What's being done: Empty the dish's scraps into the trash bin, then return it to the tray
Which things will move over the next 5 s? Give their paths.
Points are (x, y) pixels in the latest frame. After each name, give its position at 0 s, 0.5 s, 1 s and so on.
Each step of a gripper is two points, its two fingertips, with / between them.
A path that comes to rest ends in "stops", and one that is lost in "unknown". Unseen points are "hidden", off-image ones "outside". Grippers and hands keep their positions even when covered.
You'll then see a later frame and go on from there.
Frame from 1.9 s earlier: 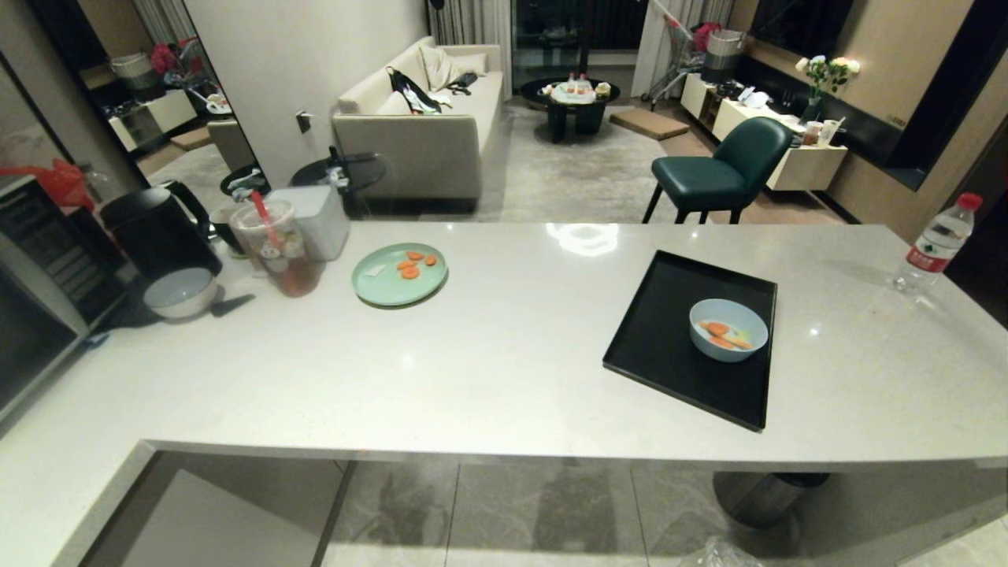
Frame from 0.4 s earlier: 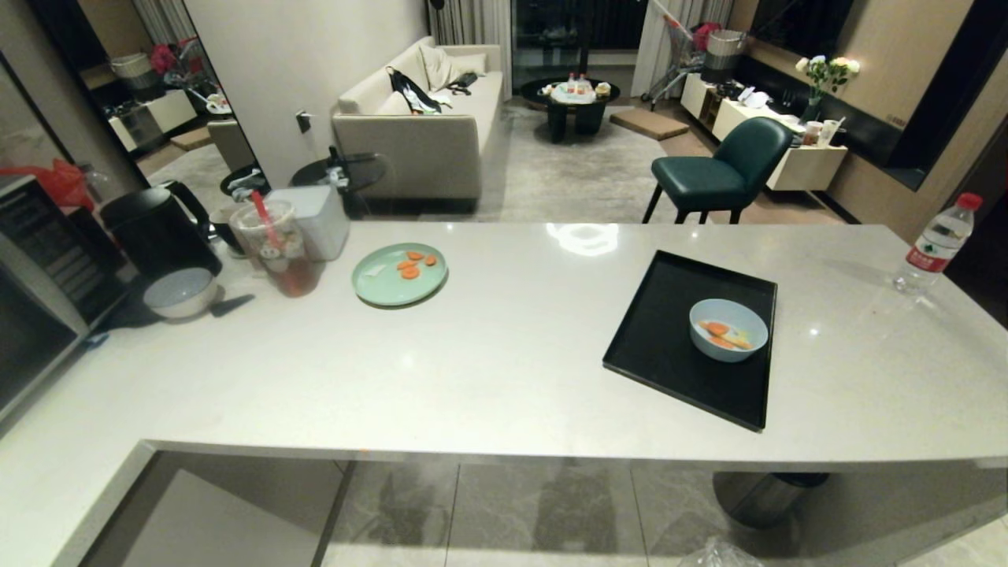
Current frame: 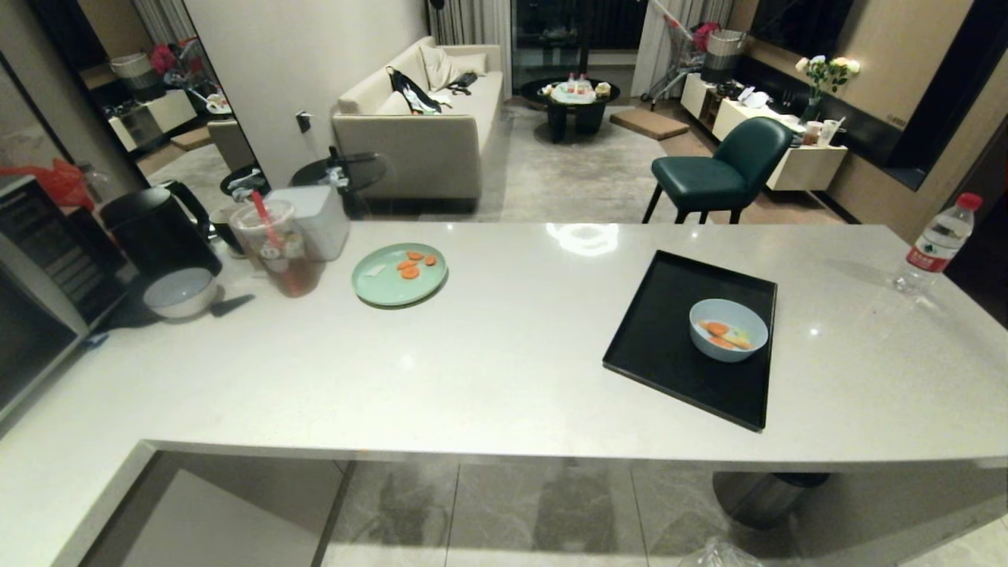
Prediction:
robot's right gripper: outside (990, 444)/(992, 444) (824, 268)/(853, 269) (756, 293)/(810, 301) (758, 304)/(822, 314) (779, 314)/(849, 328) (778, 323)/(847, 341) (766, 320)/(832, 336) (750, 326)/(815, 341) (739, 326)/(802, 341) (748, 331)/(789, 340)

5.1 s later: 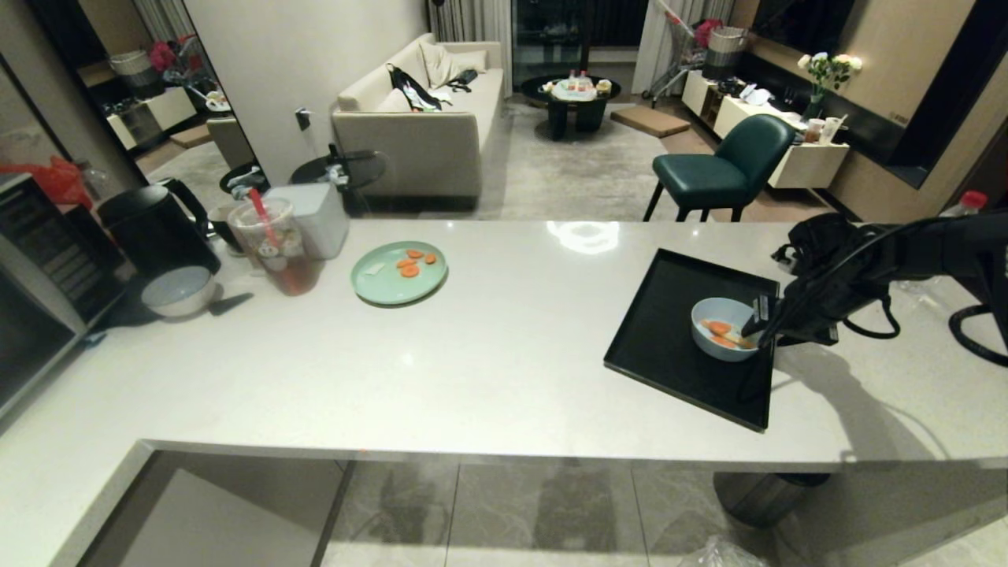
light blue bowl: (729, 329) (729, 334) (737, 332) (737, 322) (764, 355) (819, 427) (884, 512) (907, 548) (910, 554) (920, 563) hidden
carrot and vegetable scraps: (726, 335) (725, 341) (731, 340) (734, 331) (758, 366) (806, 441) (863, 532) (881, 561) (883, 563) hidden hidden
robot's right gripper: (750, 332)/(786, 340) (769, 337)/(771, 337) (780, 335)/(782, 335) (783, 319)/(785, 320) (805, 342)/(808, 342) (905, 470)/(908, 470) (969, 550)/(973, 550) outside outside outside outside

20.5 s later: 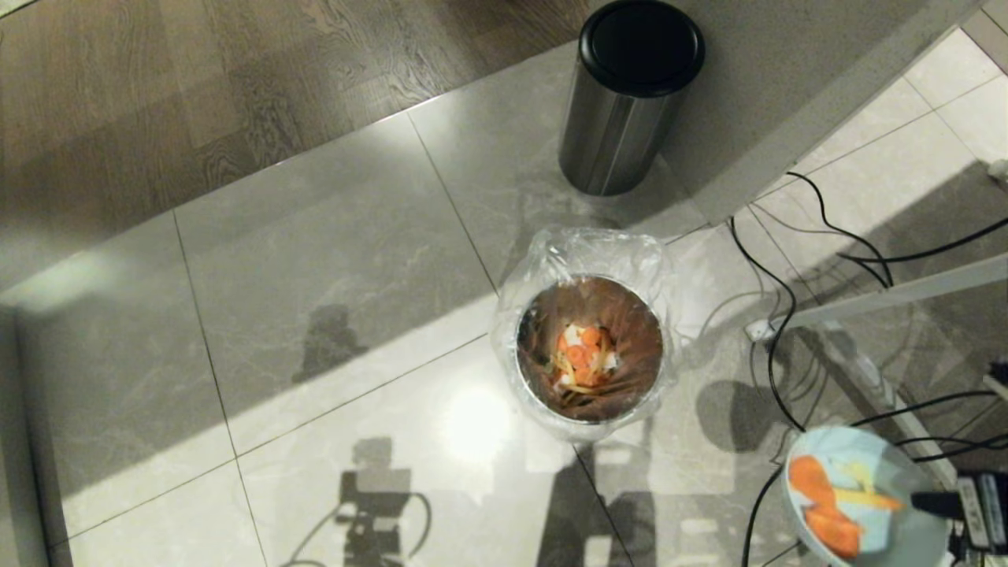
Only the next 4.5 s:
light blue bowl: (868, 506) (824, 362) (765, 278) (712, 243) (686, 243) (660, 243) (637, 271) (627, 262) (614, 254) (594, 283)
carrot and vegetable scraps: (839, 504) (802, 365) (745, 283) (693, 247) (668, 244) (643, 242) (623, 269) (611, 261) (600, 257) (587, 288)
robot's right gripper: (927, 507)/(930, 507) (879, 350)/(882, 350) (823, 273)/(826, 273) (755, 230)/(757, 229) (731, 232)/(733, 230) (714, 211)/(717, 209) (681, 249)/(683, 246) (684, 228)/(687, 226) (667, 207)/(670, 204) (649, 232)/(651, 228)

